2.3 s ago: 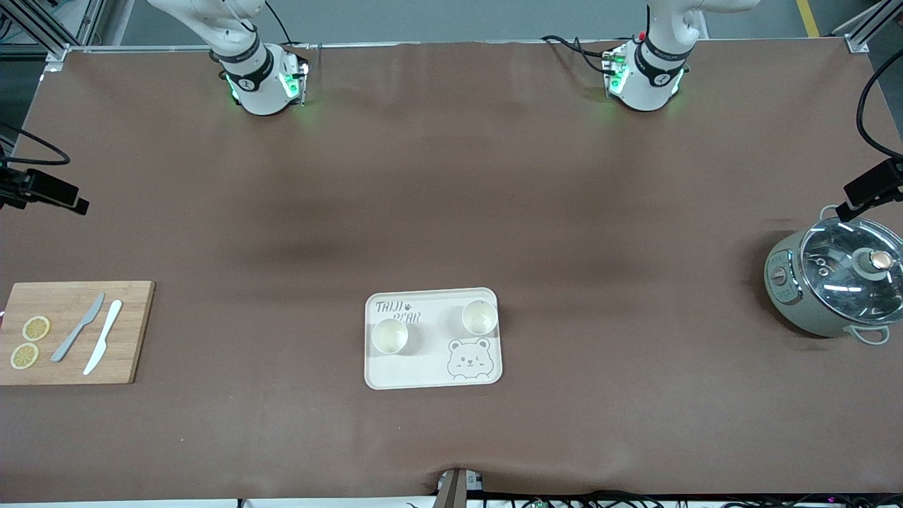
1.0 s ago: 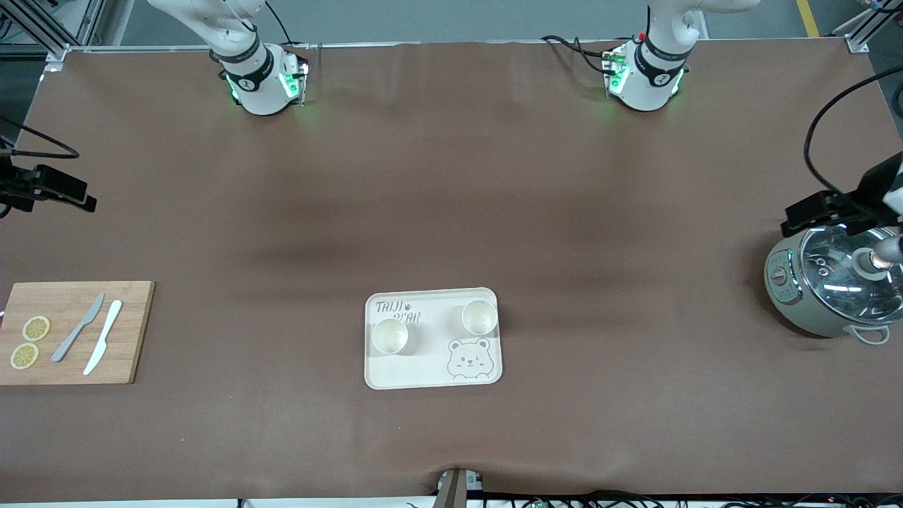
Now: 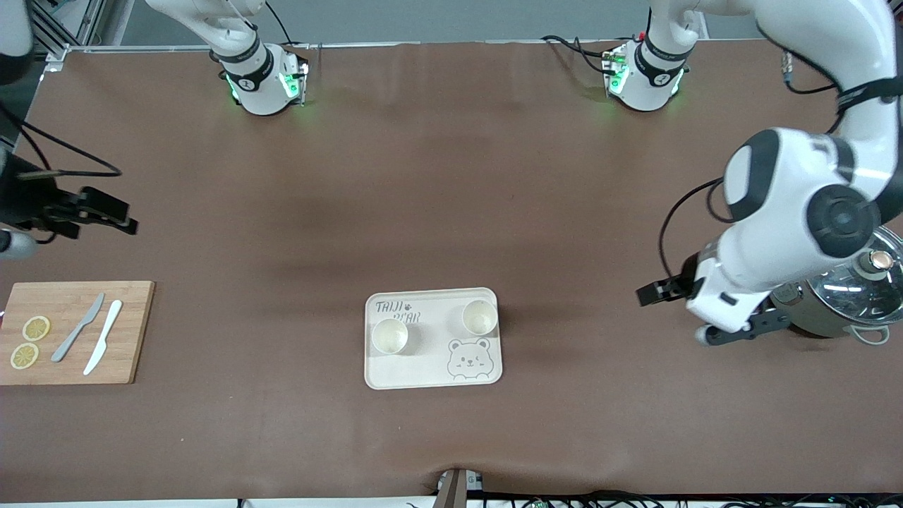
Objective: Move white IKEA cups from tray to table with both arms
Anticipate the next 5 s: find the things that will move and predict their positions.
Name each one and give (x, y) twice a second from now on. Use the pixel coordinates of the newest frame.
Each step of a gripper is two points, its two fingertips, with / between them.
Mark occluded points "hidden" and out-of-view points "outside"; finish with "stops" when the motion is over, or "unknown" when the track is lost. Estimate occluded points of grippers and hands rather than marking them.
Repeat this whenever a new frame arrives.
white cup: (478, 316) (478, 316) (478, 316) (478, 316) (478, 316) (478, 317) (478, 318) (478, 320) (499, 330) (530, 344) (578, 356)
robot's left gripper: (645, 300)/(690, 288) (580, 325)/(621, 308) (534, 328)/(572, 310) (492, 320)/(528, 301) (476, 318)/(511, 300) (474, 320)/(507, 302) (483, 319)/(493, 313) (486, 319)/(487, 318) (499, 321)/(500, 321) (538, 338)/(539, 338) (594, 352)/(595, 351)
robot's right gripper: (81, 233)/(135, 229) (221, 290)/(269, 288) (290, 320)/(333, 323) (305, 329)/(347, 330) (323, 335)/(364, 335) (338, 339)/(377, 340) (349, 340)/(387, 340) (358, 338)/(395, 339) (364, 340)/(391, 340) (379, 339)/(384, 339) (382, 339)/(383, 339)

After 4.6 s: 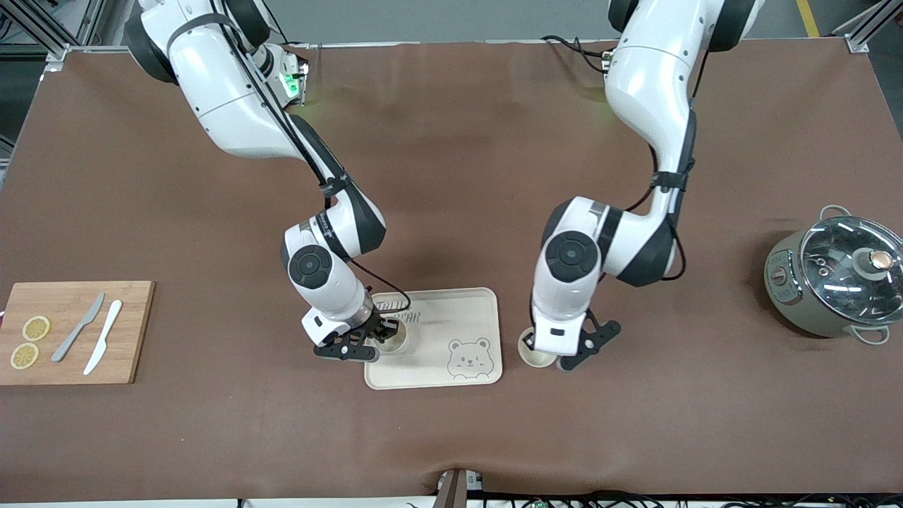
white cup: (389, 336) (382, 334) (361, 330) (274, 323) (186, 315) (177, 325) (192, 342) (201, 348) stops
white cup: (536, 347) (588, 358) (636, 368) (659, 372) (682, 377) stops
robot's left gripper: (548, 340)/(549, 339) (603, 354)/(604, 353) (655, 362)/(657, 361) (691, 371)/(692, 371) (701, 375)/(702, 375) (697, 373)/(700, 372) (690, 382)/(715, 370) (697, 382)/(736, 368) (721, 345)/(766, 335) (741, 298)/(792, 291) (764, 237)/(820, 233)
robot's right gripper: (381, 338)/(383, 339) (382, 340)/(383, 340) (357, 332)/(359, 332) (241, 319)/(242, 319) (157, 320)/(158, 319) (164, 337)/(166, 337) (183, 350)/(184, 349) (193, 357)/(194, 356) (194, 358)/(195, 357) (186, 361)/(203, 355) (171, 365)/(207, 351)

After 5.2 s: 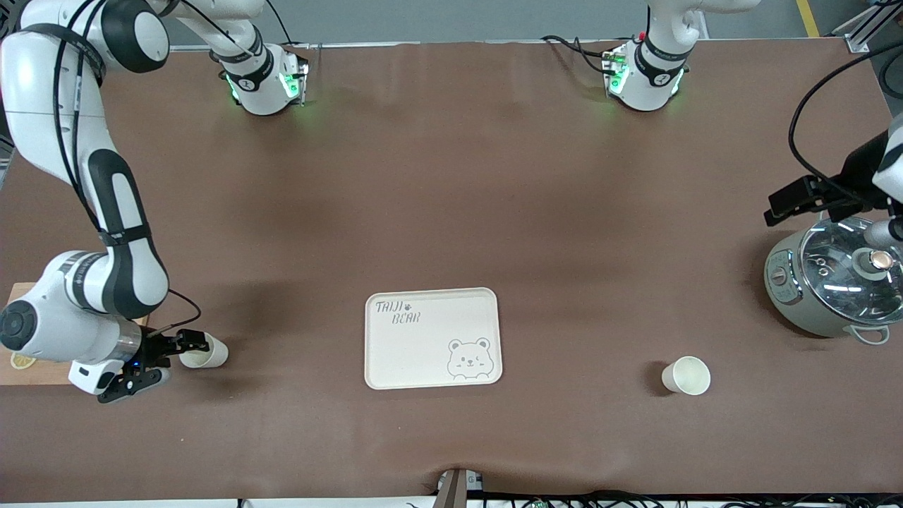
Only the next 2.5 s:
robot's left gripper: (769, 221)/(828, 218) (772, 194)/(831, 191) (773, 198)/(833, 196) stops
robot's right gripper: (170, 363)/(206, 348) (151, 335)/(189, 325) (71, 259)/(121, 250) (46, 195)/(102, 189) (25, 194)/(84, 191) (25, 195)/(85, 192)

